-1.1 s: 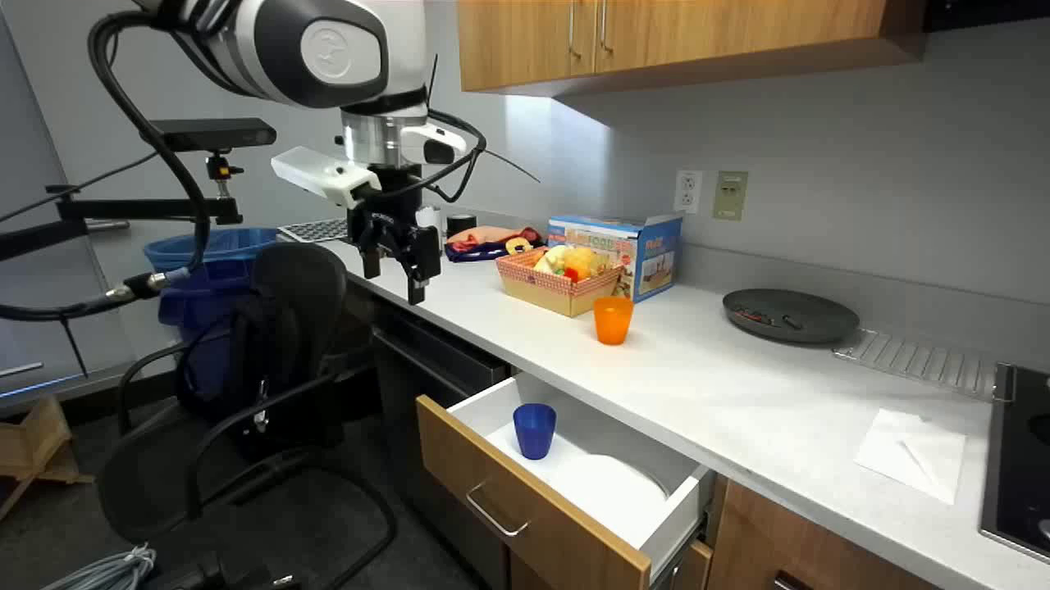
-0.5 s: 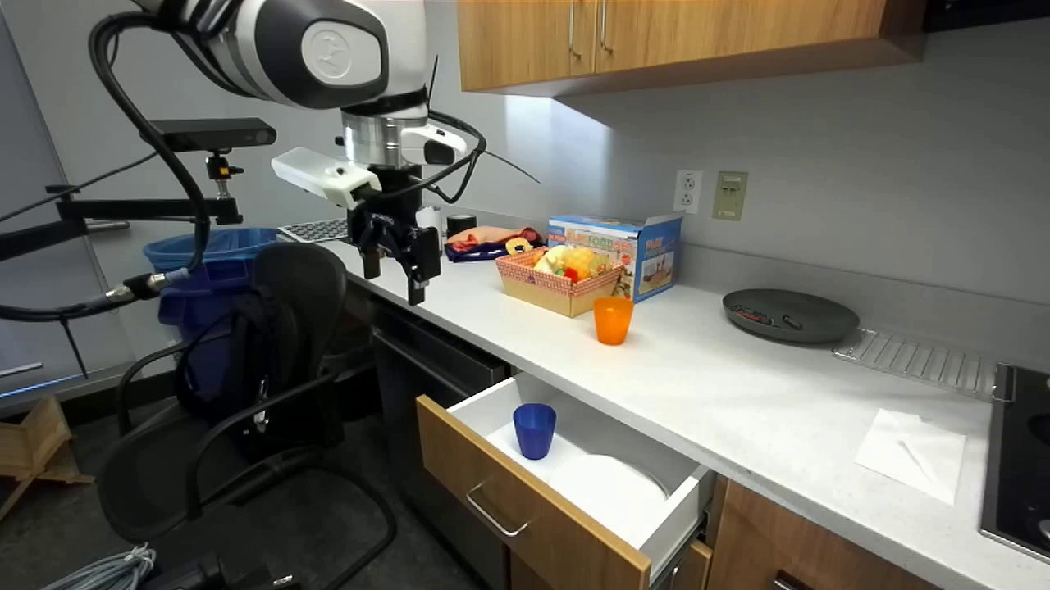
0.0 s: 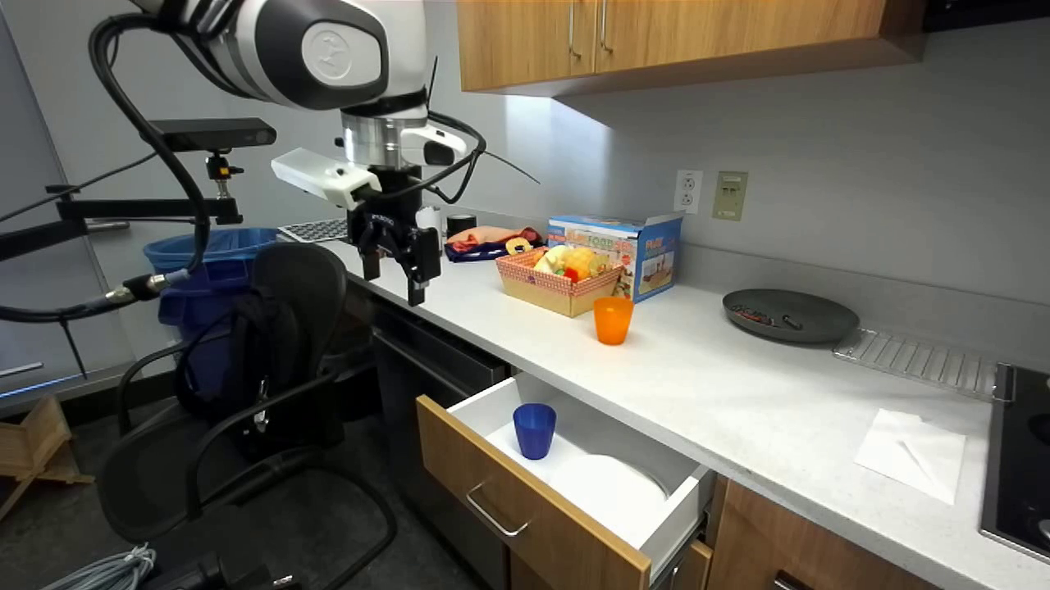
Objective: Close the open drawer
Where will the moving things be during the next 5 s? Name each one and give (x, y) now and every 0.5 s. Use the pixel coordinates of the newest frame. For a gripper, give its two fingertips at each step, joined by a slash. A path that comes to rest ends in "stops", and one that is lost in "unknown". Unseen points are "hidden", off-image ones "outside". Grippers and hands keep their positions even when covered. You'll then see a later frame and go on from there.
wooden drawer with metal handle: (555, 480) (555, 480) (555, 480) (555, 480) (555, 480) (555, 480) (555, 480) (555, 480) (558, 479) (575, 471) (593, 463)
blue plastic cup: (535, 429) (535, 429) (535, 429) (535, 429) (535, 429) (535, 429) (535, 429) (535, 429) (537, 428) (556, 420) hidden
white plate: (607, 498) (607, 498) (607, 498) (607, 498) (607, 498) (607, 498) (607, 498) (607, 498) (609, 496) (627, 483) hidden
gripper: (418, 302)/(377, 279) (445, 348)/(401, 327) (516, 428)/(467, 397) (538, 466)/(488, 428) (531, 469)/(484, 430) (491, 496)/(453, 449) (487, 532)/(447, 487) (487, 530)/(448, 492) (512, 513)/(476, 476) (539, 494)/(504, 461) (567, 471)/(532, 441)

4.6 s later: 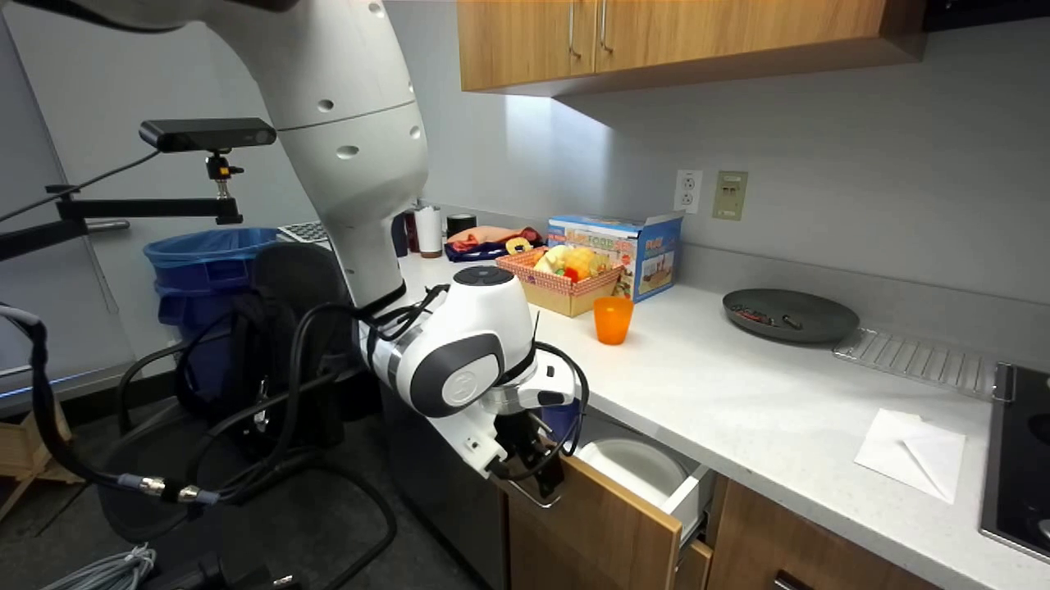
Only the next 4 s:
wooden drawer with metal handle: (579, 469) (596, 461) (603, 456) (609, 450) stops
gripper: (545, 491)/(510, 458) (572, 465)/(537, 435) (584, 434)/(551, 407) (579, 431)/(547, 404) (565, 440)/(533, 413) (547, 423)/(512, 396) (523, 369)/(484, 344) (518, 339)/(476, 313) (517, 340)/(475, 314)

